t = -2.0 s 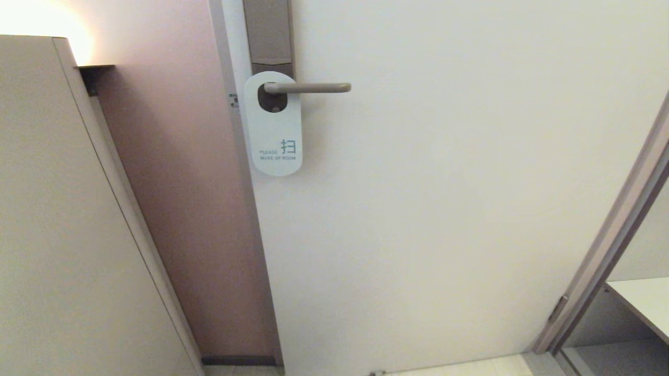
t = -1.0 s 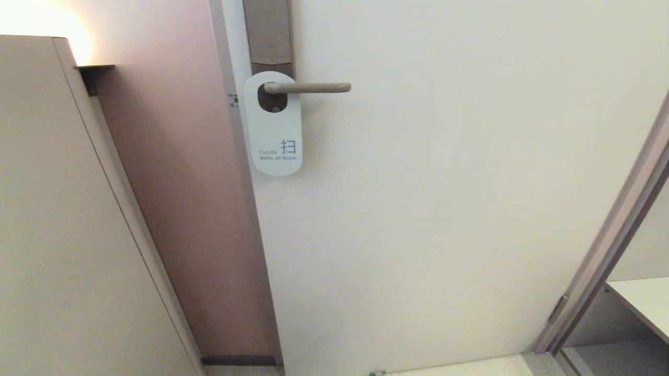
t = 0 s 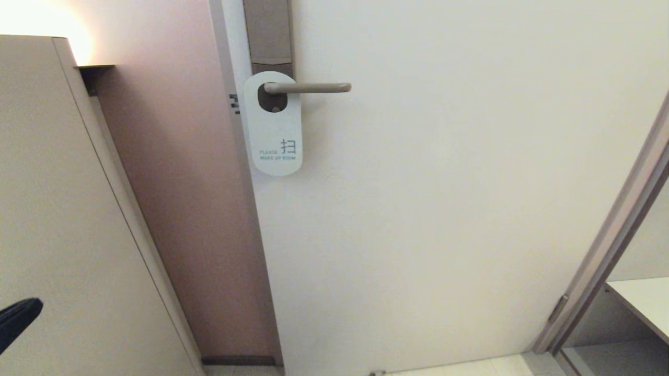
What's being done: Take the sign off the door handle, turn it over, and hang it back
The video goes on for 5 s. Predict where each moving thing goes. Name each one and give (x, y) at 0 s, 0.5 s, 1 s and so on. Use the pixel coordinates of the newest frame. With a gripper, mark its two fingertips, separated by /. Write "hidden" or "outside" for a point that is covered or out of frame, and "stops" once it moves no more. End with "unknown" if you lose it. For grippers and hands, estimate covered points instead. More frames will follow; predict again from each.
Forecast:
robot's left gripper: (35, 305)/(36, 306) (117, 181)/(119, 181) (172, 153)/(173, 153) (198, 153)/(202, 153) (199, 148)/(224, 151) (226, 143)/(246, 145) (240, 142)/(254, 148) (244, 141)/(258, 146) (256, 144)/(270, 150) (265, 145)/(280, 152) (274, 143)/(289, 150)

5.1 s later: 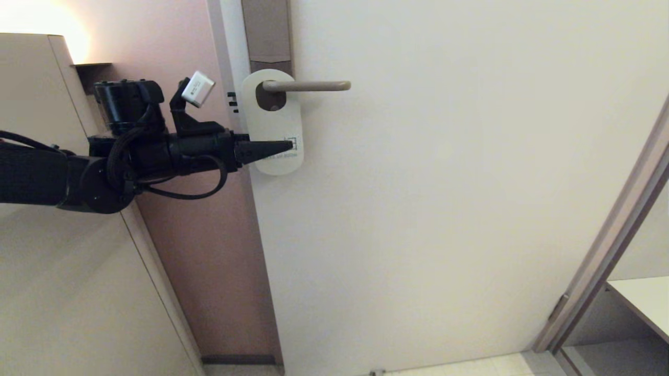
robot's left gripper: (275, 140)/(290, 148) (283, 138)/(298, 146) (288, 137)/(303, 146) (292, 134)/(308, 143) (293, 134)/(308, 144) (295, 135)/(304, 141) (296, 135)/(297, 135) (297, 132)/(298, 133) (309, 128)/(309, 128) (304, 138)/(305, 138) (298, 136)/(299, 136)

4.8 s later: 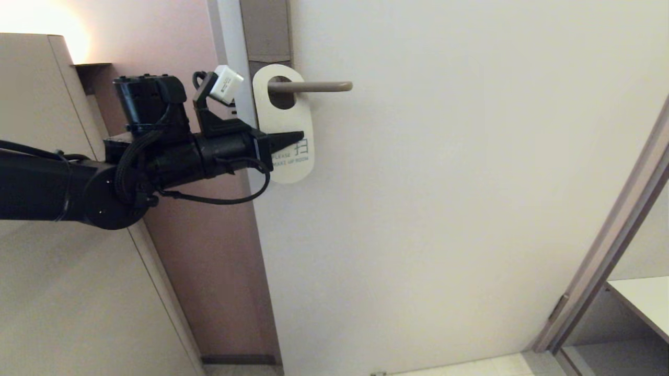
white door hanger sign: (283, 124) (281, 121) (283, 116) (295, 114) (308, 112) (321, 116) (329, 121) (337, 116) (348, 116) (350, 118) (345, 123)
robot's left gripper: (301, 138)/(302, 138) (295, 135)/(296, 136) (295, 131)/(296, 131) (307, 126)/(308, 127) (315, 124)/(316, 125) (329, 128)/(331, 129) (334, 133)/(336, 133) (343, 128)/(345, 129) (354, 128)/(355, 128) (363, 134)/(364, 135) (385, 153)/(386, 154)

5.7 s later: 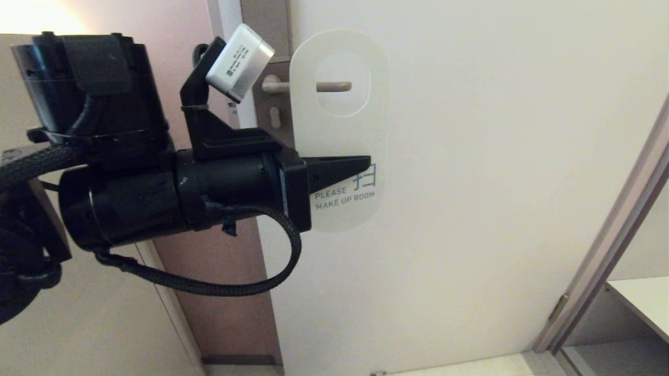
white door hanger sign: (338, 131) (335, 148) (380, 145) (427, 144) (466, 150) (486, 117) (487, 119) (482, 129) (486, 132) (511, 135) (538, 142)
robot's left gripper: (364, 164)/(365, 165) (354, 190)/(356, 191) (398, 171)/(399, 172) (441, 177)/(442, 177) (479, 179)/(481, 180) (499, 152)/(500, 153) (499, 155)/(500, 156) (494, 163)/(495, 164) (494, 167)/(495, 169) (537, 176)/(539, 177) (558, 177)/(560, 178)
robot's right gripper: outside outside outside outside (608, 236)/(609, 235) (564, 229)/(565, 228) (556, 232)/(562, 221) (549, 246)/(566, 216) (532, 267)/(546, 222) (514, 260)/(529, 213) (516, 246)/(530, 197)

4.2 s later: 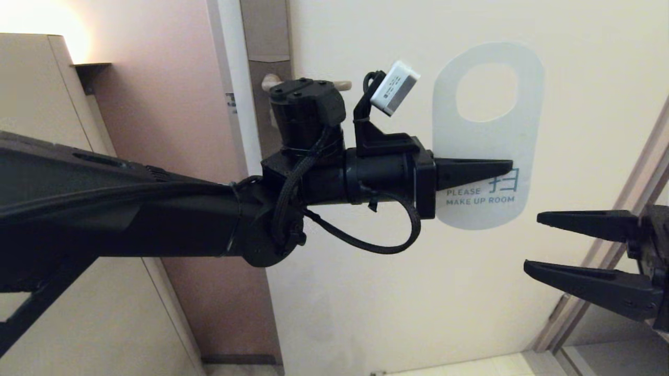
white door hanger sign: (487, 136) (527, 135) (543, 148) (557, 160) (568, 168) (568, 171) (568, 172) (567, 171) (564, 171) (557, 180) (552, 191)
robot's left gripper: (503, 170)/(505, 171) (550, 173)/(552, 174) (563, 186)/(566, 187) (582, 190)/(585, 191) (588, 204)/(590, 205) (586, 207)/(588, 209) (585, 207)/(588, 209) (560, 199)/(614, 225) (504, 197)/(563, 226) (437, 193)/(485, 222) (376, 192)/(410, 223)
robot's right gripper: (523, 259)/(537, 213) (514, 260)/(529, 213) (517, 246)/(530, 196) (527, 255)/(536, 200) (537, 263)/(540, 212) (538, 238)/(539, 236) (538, 238)/(538, 235) (537, 237)/(538, 235) (537, 237)/(537, 236) (533, 241)/(533, 239) (531, 251)/(531, 249)

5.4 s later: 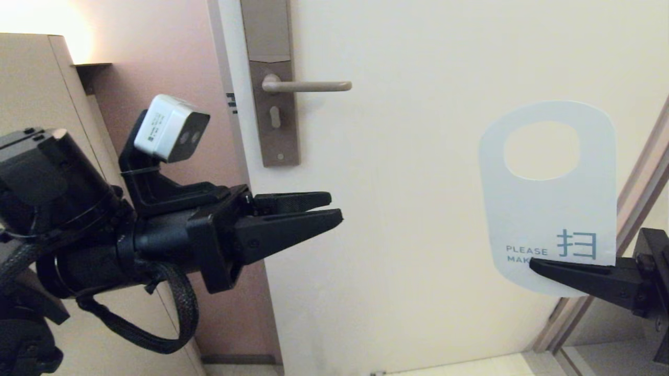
white door hanger sign: (550, 198) (543, 194) (539, 192) (540, 193) (542, 189) (545, 186) stops
robot's left gripper: (328, 201)/(339, 220) (254, 212)/(254, 212) (186, 227)/(187, 228) (115, 286)/(116, 286) (115, 346)/(116, 346) outside outside outside outside outside outside
robot's right gripper: (530, 257)/(531, 256) (523, 246)/(523, 244) (520, 240)/(520, 239) (519, 245)/(520, 244) (520, 245)/(521, 244) (521, 241)/(522, 240) stops

